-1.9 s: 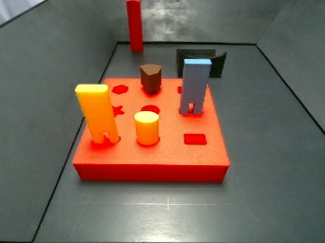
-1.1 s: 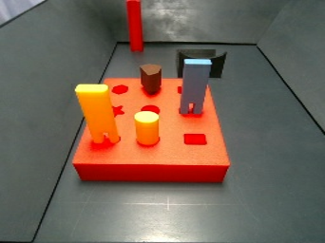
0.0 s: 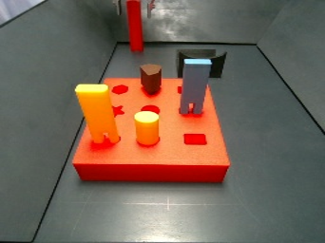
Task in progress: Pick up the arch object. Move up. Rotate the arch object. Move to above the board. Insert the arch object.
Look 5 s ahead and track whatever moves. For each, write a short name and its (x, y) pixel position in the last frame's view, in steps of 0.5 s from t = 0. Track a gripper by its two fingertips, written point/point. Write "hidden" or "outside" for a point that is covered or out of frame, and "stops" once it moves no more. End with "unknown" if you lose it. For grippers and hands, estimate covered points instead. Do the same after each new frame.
red arch peg: (135, 25) (134, 25) (133, 24) (134, 21) (136, 16) (138, 11) (140, 10) stops
gripper: (149, 17)/(123, 15) (141, 17)/(129, 16) (139, 17)/(128, 15) (141, 13)/(129, 12) outside outside outside outside outside outside outside

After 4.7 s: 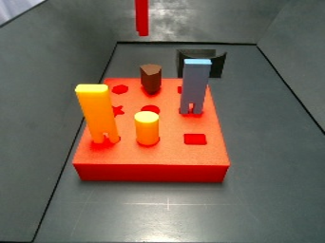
red arch peg: (142, 11) (142, 11) (142, 11) (142, 11) (142, 11) (142, 11) (142, 17) (141, 28) (142, 40) (143, 45) (143, 45)
gripper: outside outside outside outside outside outside outside (135, 14)/(150, 15) (137, 34)/(151, 34) (137, 34)/(151, 35) (128, 33)/(161, 34)

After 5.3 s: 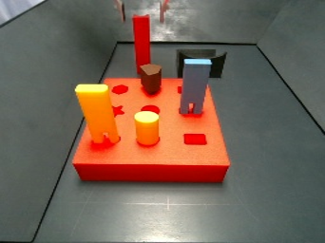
gripper: (127, 22)/(161, 22) (124, 2)/(160, 1) (125, 4)/outside (128, 5)/outside (132, 6)/outside (139, 7)/outside (145, 6)/outside (151, 6)/outside (156, 5)/outside (159, 3)/(126, 1) (159, 2)/(124, 2)

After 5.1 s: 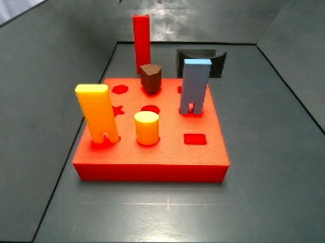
red arch peg: (143, 45) (143, 45) (141, 40) (138, 25) (134, 10) (133, 2) (133, 3) (142, 6) (155, 10) (169, 14) (190, 33)
gripper: (159, 3)/(124, 3) (159, 25)/(125, 24) (150, 32)/(136, 32) (146, 10)/(131, 11) outside outside outside outside outside outside (206, 19)/(184, 18)

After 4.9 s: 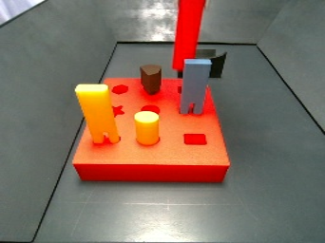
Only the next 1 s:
red arch peg: (188, 30) (197, 48) (193, 61)
gripper: (204, 10)/(182, 9) (211, 37)/(190, 35) (205, 52)/(185, 50)

